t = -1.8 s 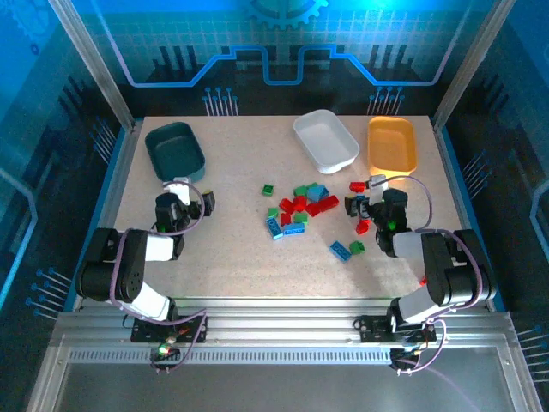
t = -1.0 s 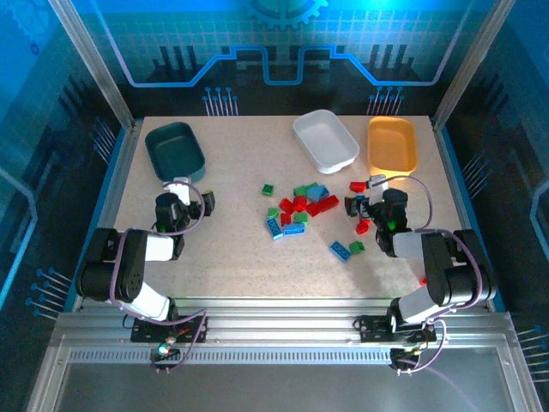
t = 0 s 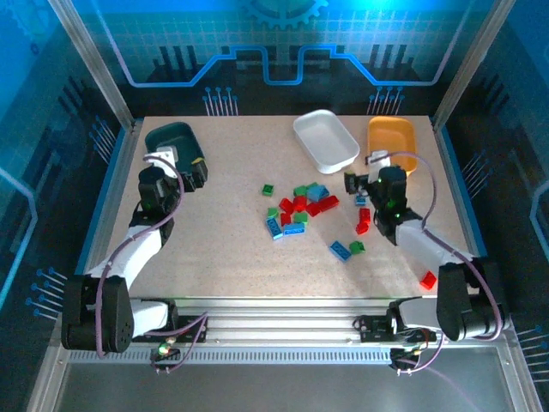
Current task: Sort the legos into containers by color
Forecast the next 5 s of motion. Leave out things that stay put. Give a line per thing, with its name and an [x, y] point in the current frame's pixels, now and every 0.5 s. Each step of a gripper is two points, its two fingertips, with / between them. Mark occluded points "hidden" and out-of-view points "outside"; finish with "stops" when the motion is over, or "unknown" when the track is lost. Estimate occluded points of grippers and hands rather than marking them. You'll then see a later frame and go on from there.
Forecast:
dark green container: [175, 154] [175, 154] [175, 154] [179, 154] [207, 156] [223, 155] [228, 157] stops
white container: [326, 142] [326, 142] [326, 142] [324, 142] [315, 142] [295, 151] [284, 156] stops
orange container: [392, 148] [392, 148] [392, 148] [385, 148] [371, 148] [349, 148] [337, 152] stops
robot's left gripper: [169, 163]/[199, 161] [167, 164]/[189, 146] [191, 155]/[211, 139] [206, 161]/[219, 152] [238, 165]/[244, 162] [257, 168]/[263, 168] [248, 175]/[267, 174] [242, 185]/[263, 180] [242, 217]/[263, 209] [249, 220]/[270, 213] [249, 220]/[269, 213]
robot's right gripper: [352, 171]/[384, 167] [373, 154]/[397, 162] [351, 152]/[375, 157] [344, 154]/[361, 156] [341, 154]/[348, 154] [320, 158]/[327, 158] [304, 164]/[318, 165] [319, 159]/[340, 161] [413, 229]/[434, 249] [420, 268]/[435, 293] [418, 262]/[428, 280]

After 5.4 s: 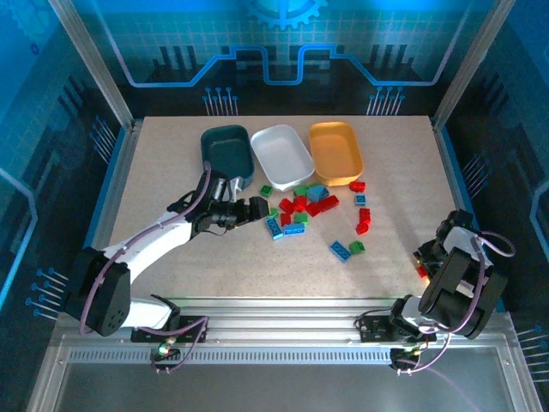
orange container: [336, 154] [336, 154] [336, 154] [336, 154] [336, 154] [336, 154] [336, 154] [325, 150] stops
red lego brick: [425, 269] [418, 260] [400, 237] hidden [333, 163] [331, 161] [329, 158] [318, 154] stops
robot's left gripper: [249, 218]/[268, 211] [249, 217]/[268, 210] [241, 214]/[262, 206] [220, 221]/[240, 205] [221, 224]/[240, 209] [221, 225]/[240, 209] [221, 225]/[240, 210] [220, 228]/[239, 213] [221, 227]/[240, 212] [237, 238]/[257, 227] [236, 238]/[257, 227]
robot's right gripper: [420, 263]/[427, 276] [415, 257]/[421, 265] [396, 233]/[403, 238] [361, 185]/[370, 188] [333, 153]/[343, 155] [330, 172]/[347, 173] [356, 163]/[372, 166] [336, 162]/[349, 166] [351, 170]/[370, 176] [354, 231]/[374, 240] [358, 226]/[367, 229]

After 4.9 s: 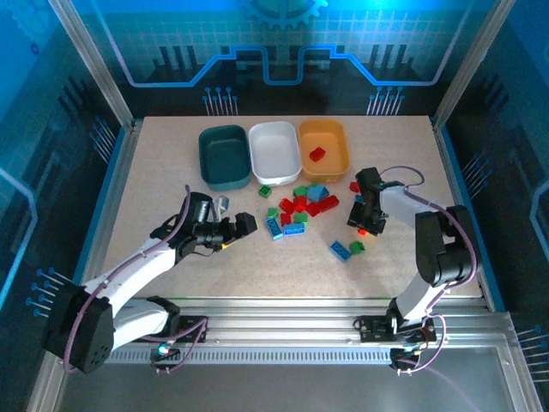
red lego brick: [363, 229] [364, 229] hidden [322, 161] stops
green lego brick: [273, 213] [273, 213] [273, 213] [273, 213] hidden hidden [272, 213] [269, 214] [265, 211] [246, 185] [226, 168]
robot's left gripper: [237, 238]/[257, 227] [232, 237]/[253, 225] [219, 235]/[238, 217] [224, 235]/[242, 218] [249, 244]/[269, 233] [255, 218]/[276, 212] [261, 211]/[278, 210] [265, 212]/[274, 213] [262, 209]/[271, 209] [241, 179]/[250, 178] [218, 169]/[226, 167]
robot's right gripper: [354, 225]/[366, 230] [356, 224]/[363, 225] [327, 159]/[335, 160] [319, 148]/[333, 150] [345, 208]/[365, 211] [351, 230]/[372, 235] [350, 234]/[370, 240] [350, 234]/[369, 240] [350, 233]/[369, 239] [348, 228]/[366, 233] [332, 221]/[351, 223]

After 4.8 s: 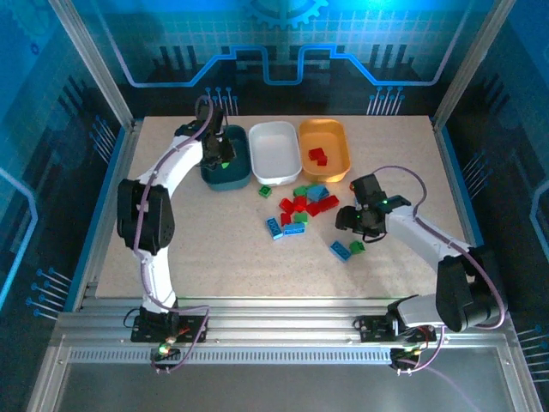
green lego brick: [225, 163] [228, 174] [235, 175] stops
blue lego brick: [274, 228] [274, 228] [274, 228] [274, 228] [274, 223] [276, 200] [277, 188] [279, 176] [280, 171] stops
blue lego brick: [341, 251] [341, 251] [341, 251] [341, 251] [341, 251] [341, 251] [341, 251] [341, 251] [327, 254] [304, 258] [280, 262]
robot's left gripper: [221, 160]/[229, 158] [215, 167]/[231, 162] [199, 180]/[222, 170] [191, 236]/[214, 220] [191, 240]/[213, 223] [192, 251]/[213, 233] [198, 255]/[216, 236] [200, 257]/[218, 238] [211, 257]/[227, 240] [233, 247]/[251, 233] [228, 242]/[247, 228]
robot's right gripper: [342, 223]/[360, 228] [317, 217]/[337, 216] [273, 221]/[289, 213] [268, 230]/[281, 222] [269, 228]/[277, 224] [274, 188]/[282, 185] [275, 159]/[284, 158] [275, 162]/[289, 161] [318, 198]/[339, 198] [344, 245]/[365, 254] [340, 239]/[358, 246]

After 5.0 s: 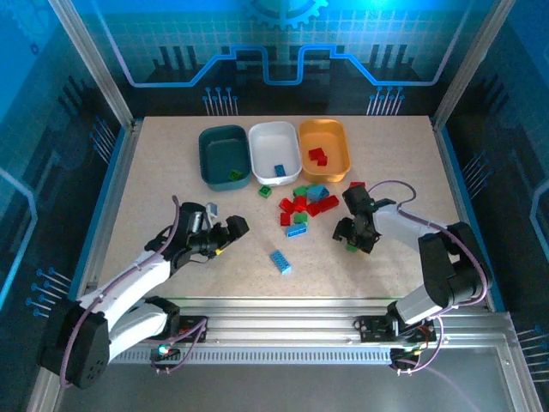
green lego brick: [353, 246] [352, 245] hidden hidden hidden hidden hidden hidden [232, 168] stops
robot's left gripper: [228, 242]/[247, 228] [206, 237]/[223, 218] [198, 223]/[214, 201] [196, 227]/[212, 205] [199, 256]/[215, 234] [200, 257]/[215, 234] [202, 255]/[216, 233] [213, 251]/[230, 231] [220, 256]/[236, 237] stops
robot's right gripper: [340, 238]/[358, 246] [347, 240]/[356, 243] [331, 197]/[340, 199] [288, 201]/[298, 200] [229, 169]/[237, 167] [232, 170]/[242, 167] [238, 170]/[256, 164] [282, 220]/[303, 210] [284, 265]/[306, 249] [272, 266]/[290, 252] [268, 266]/[287, 253]

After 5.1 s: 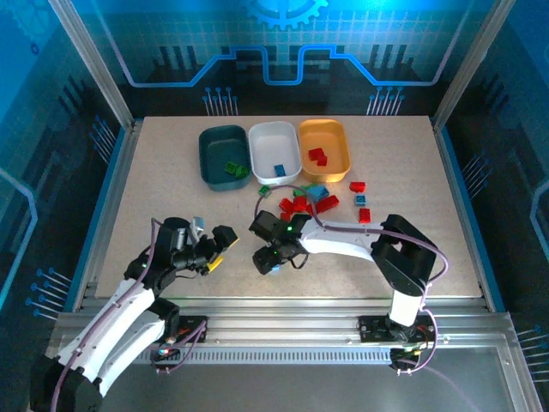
blue lego brick: [270, 262] [276, 260] hidden [278, 161] [269, 162] stops
red lego brick: [365, 215] [365, 215] [365, 215] hidden hidden [365, 215] [365, 215] [363, 217] hidden [330, 167] [330, 168]
robot's left gripper: [222, 256]/[237, 238] [219, 259]/[235, 240] [216, 260]/[233, 241] [215, 259]/[231, 240] [213, 260]/[230, 240] [219, 265]/[234, 246] [242, 270]/[262, 255] [244, 260]/[263, 246] [227, 256]/[244, 238] [221, 261]/[238, 242] [222, 263]/[240, 245]
robot's right gripper: [264, 265]/[283, 252] [273, 255]/[279, 251] [282, 164]/[290, 163] [275, 159]/[282, 158] [271, 160]/[284, 158] [309, 174]/[329, 175] [356, 203]/[375, 209] [358, 215]/[368, 218] [353, 194]/[361, 196] [325, 160]/[337, 161] [313, 168]/[339, 169]

